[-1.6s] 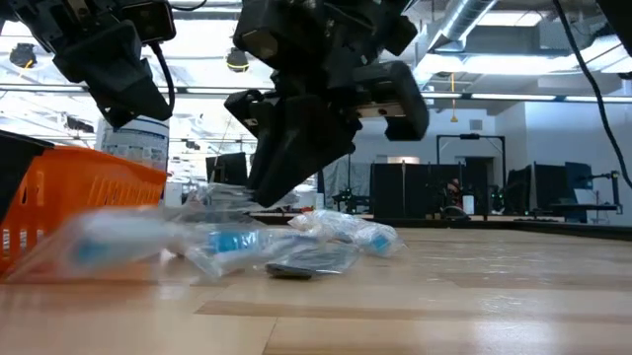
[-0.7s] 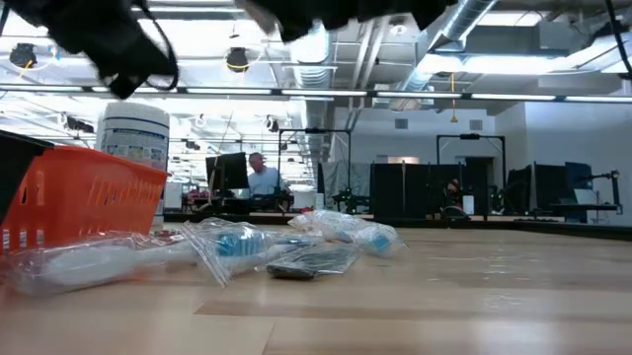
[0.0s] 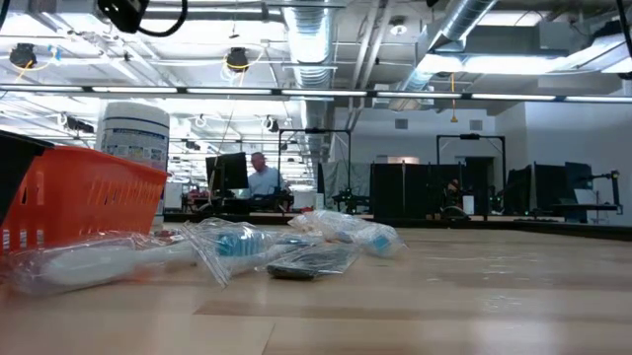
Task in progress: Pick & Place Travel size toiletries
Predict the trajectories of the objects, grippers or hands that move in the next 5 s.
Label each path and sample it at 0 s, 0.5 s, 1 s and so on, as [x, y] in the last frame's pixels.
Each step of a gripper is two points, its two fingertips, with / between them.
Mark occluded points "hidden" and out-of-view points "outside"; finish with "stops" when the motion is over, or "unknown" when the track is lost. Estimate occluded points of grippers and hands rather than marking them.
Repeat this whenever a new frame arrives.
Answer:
robot's left gripper: outside outside outside outside outside outside [51, 90]/[42, 81] [28, 164]/[18, 159] [54, 202]/[40, 199] [88, 168]/[64, 155] [177, 45]/[169, 22]
robot's right gripper: outside outside outside outside outside [268, 16]/[261, 30] [303, 24]/[288, 36] [309, 33]/[293, 44] [309, 33]/[293, 44] [342, 19]/[310, 32] outside

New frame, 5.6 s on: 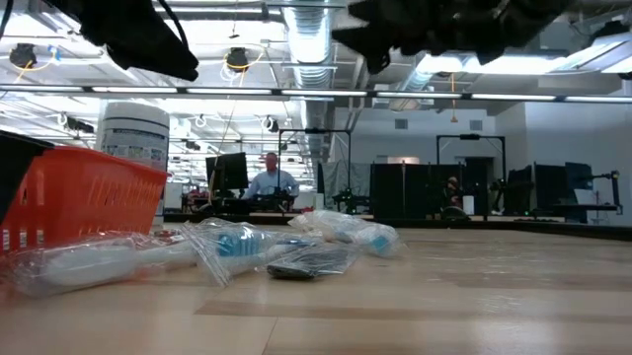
wrapped white and teal toothbrush: [354, 234] [354, 234] [354, 234] [353, 234] [352, 235] [350, 235] [351, 236] [354, 236] [358, 217] [363, 186] [365, 155]
wrapped white and dark blue toothbrush: [251, 248] [251, 248] [251, 248] [251, 248] [251, 248] [251, 248] [255, 247] [265, 246] [310, 245] [378, 244] [433, 244]
wrapped black comb: [310, 262] [310, 262] [310, 262] [310, 262] [309, 262] [308, 262] [310, 262] [314, 262] [353, 259] [413, 254] [462, 250]
robot's left gripper: [197, 75]/[197, 66] [189, 98]/[186, 94] [181, 92]/[173, 83] [174, 79]/[162, 67] [171, 91]/[159, 79] [170, 95]/[157, 83] [172, 90]/[159, 77] [172, 90]/[159, 76] [172, 90]/[159, 76] [172, 90]/[159, 76] [184, 67]/[168, 55]
robot's right gripper: [348, 13]/[333, 36] [340, 107]/[333, 135] [367, 120]/[366, 145] [369, 196]/[379, 207] [359, 231]/[373, 230] [338, 186]/[354, 189] [337, 212]/[353, 214] [326, 234]/[345, 235] [343, 252]/[352, 250] [372, 206]/[373, 206] [362, 170]/[363, 170]

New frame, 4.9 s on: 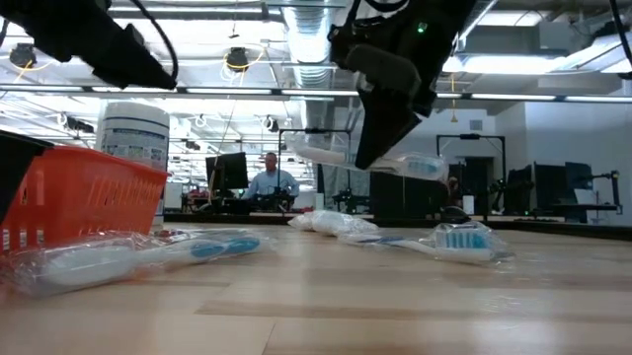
wrapped white and teal toothbrush: [367, 162] [356, 129] [363, 118] [356, 115] [350, 114] [348, 113] [348, 112] [275, 131] [227, 6] hidden hidden
robot's left gripper: [175, 85]/[161, 72] [267, 36]/[258, 24] [323, 65]/[316, 64] [319, 91]/[311, 87] [318, 103]/[309, 99] [314, 116]/[307, 114] [308, 120]/[307, 120] [241, 127]/[239, 126] [198, 24]/[197, 23] outside outside
robot's right gripper: [362, 166]/[362, 166] [354, 143]/[354, 143] [368, 132]/[368, 132] [355, 124]/[355, 124] [347, 123]/[347, 123] [341, 120]/[342, 120] [340, 121]/[340, 121] [336, 79]/[334, 83] outside outside outside

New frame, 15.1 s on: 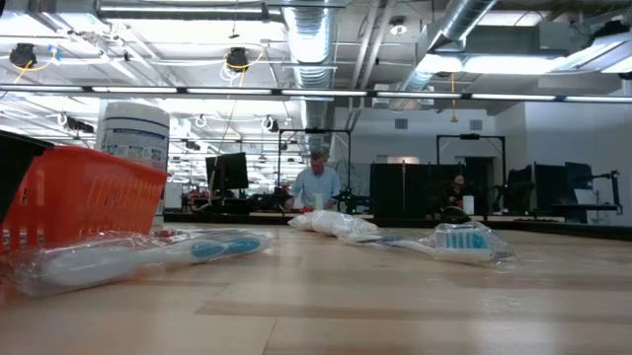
robot's left gripper: outside outside outside outside outside outside outside [106, 36]/[106, 36] [205, 26]/[205, 25] [225, 93]/[225, 92] [227, 101]/[227, 101]
robot's right gripper: outside outside outside outside outside outside outside [364, 0]/[372, 16] [374, 22]/[382, 36] [354, 122]/[364, 131] [360, 186]/[365, 192]

